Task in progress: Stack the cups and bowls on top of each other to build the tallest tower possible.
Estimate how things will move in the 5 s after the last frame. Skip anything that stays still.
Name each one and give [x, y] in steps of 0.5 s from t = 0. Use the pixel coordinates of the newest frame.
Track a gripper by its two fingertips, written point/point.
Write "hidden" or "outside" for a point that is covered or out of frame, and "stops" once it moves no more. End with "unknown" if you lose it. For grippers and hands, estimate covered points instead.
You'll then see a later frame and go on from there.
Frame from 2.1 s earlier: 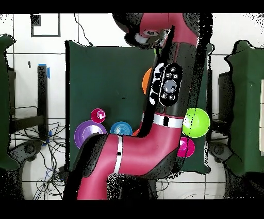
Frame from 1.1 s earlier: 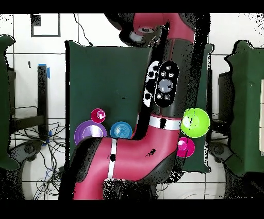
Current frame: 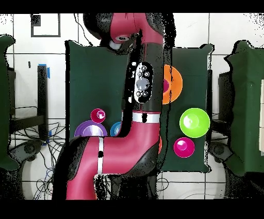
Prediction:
gripper: [139, 52]/[139, 52] [141, 56]/[141, 56] [141, 60]/[141, 60] [142, 64]/[142, 64] [144, 70]/[144, 70] [148, 75]/[148, 75] [150, 75]/[150, 75] [153, 74]/[153, 74] [154, 74]/[154, 74] [155, 80]/[155, 80] [156, 81]/[156, 81]

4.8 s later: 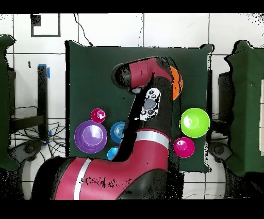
gripper: [155, 82]/[155, 82] [158, 78]/[158, 78] [159, 78]/[165, 79] [160, 79]/[167, 80] [160, 79]/[167, 80] [163, 80]/[163, 80] [163, 80]/[163, 80] [163, 80]/[163, 80] [162, 82]/[162, 82] [160, 82]/[160, 82] [158, 82]/[158, 82]

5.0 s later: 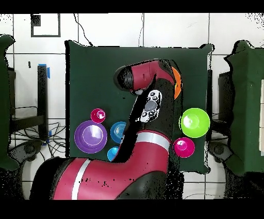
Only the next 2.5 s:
gripper: [158, 82]/[158, 82] [157, 82]/[157, 82] [152, 81]/[159, 82] stops

